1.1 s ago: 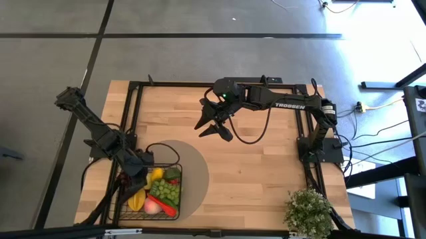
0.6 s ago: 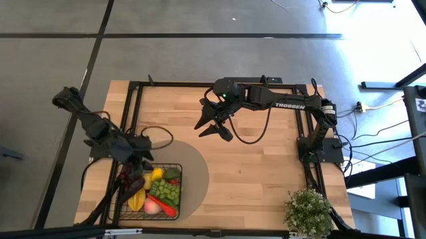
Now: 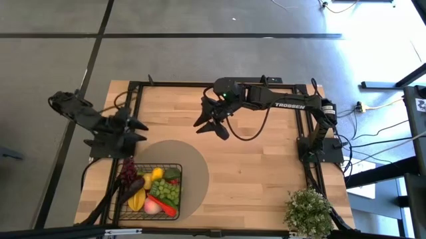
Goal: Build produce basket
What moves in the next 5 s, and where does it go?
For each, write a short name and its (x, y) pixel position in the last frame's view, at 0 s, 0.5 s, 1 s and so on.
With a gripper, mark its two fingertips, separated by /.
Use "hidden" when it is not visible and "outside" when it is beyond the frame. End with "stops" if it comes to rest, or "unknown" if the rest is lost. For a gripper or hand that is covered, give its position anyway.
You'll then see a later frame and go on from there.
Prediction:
robot's left gripper: (149, 131)/(148, 140) (147, 125)/(145, 133) (144, 113)/(145, 115) (130, 109)/(130, 109) (117, 113)/(117, 113) (113, 117)/(113, 117) (113, 117)/(113, 117) (128, 128)/(128, 128) (140, 140)/(140, 140) (151, 151)/(151, 151) (157, 161)/(157, 161)
robot's right gripper: (196, 133)/(194, 127) (200, 114)/(200, 114) (237, 85)/(237, 85) (276, 96)/(276, 96) (287, 109)/(287, 109) (289, 118)/(289, 118) (283, 122)/(283, 122) (274, 125)/(274, 125) (269, 131)/(269, 131) stops

